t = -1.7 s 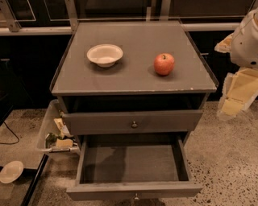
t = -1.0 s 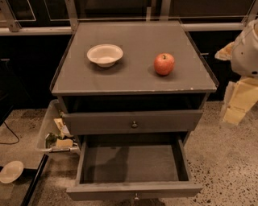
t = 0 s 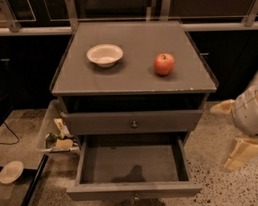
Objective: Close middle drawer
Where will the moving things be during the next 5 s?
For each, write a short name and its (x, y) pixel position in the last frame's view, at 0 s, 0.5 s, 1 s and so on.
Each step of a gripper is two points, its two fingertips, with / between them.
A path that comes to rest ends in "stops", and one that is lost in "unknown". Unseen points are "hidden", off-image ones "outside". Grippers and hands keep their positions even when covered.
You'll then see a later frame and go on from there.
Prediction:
robot gripper: (210, 110)/(226, 170) (209, 142)/(215, 169) (208, 155)/(210, 167) (205, 162)/(207, 170) (199, 172)/(201, 179) (193, 176)/(194, 183) (191, 177)/(193, 183) (188, 180)/(190, 186) (180, 184)/(182, 190) (172, 189)/(174, 194) (168, 192)/(169, 198)

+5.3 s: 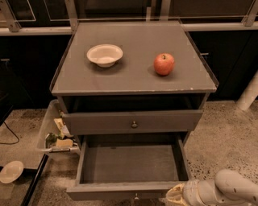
gray wooden drawer with metal knob: (134, 166) (134, 166) (134, 166) (134, 163) (133, 154) (133, 147) (133, 146) (133, 142) (133, 140) (133, 137) (133, 136)
robot gripper: (166, 195)/(167, 200) (166, 195)/(167, 200) (166, 193)/(169, 203) (166, 188)/(172, 204) (165, 180)/(169, 202) (163, 174)/(165, 192) (162, 171)/(164, 174) (164, 168)/(165, 172) (164, 166)/(166, 169) (165, 164)/(167, 167) (166, 154)/(166, 173)

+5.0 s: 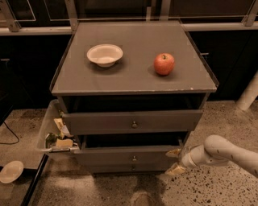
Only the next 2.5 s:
gray wooden drawer with metal knob: (133, 136) (132, 130) stops
robot gripper: (166, 154)/(166, 173) (170, 145)/(172, 183) (170, 146)/(174, 184) (174, 147)/(183, 188) (179, 148)/(192, 193) (181, 148)/(199, 196)

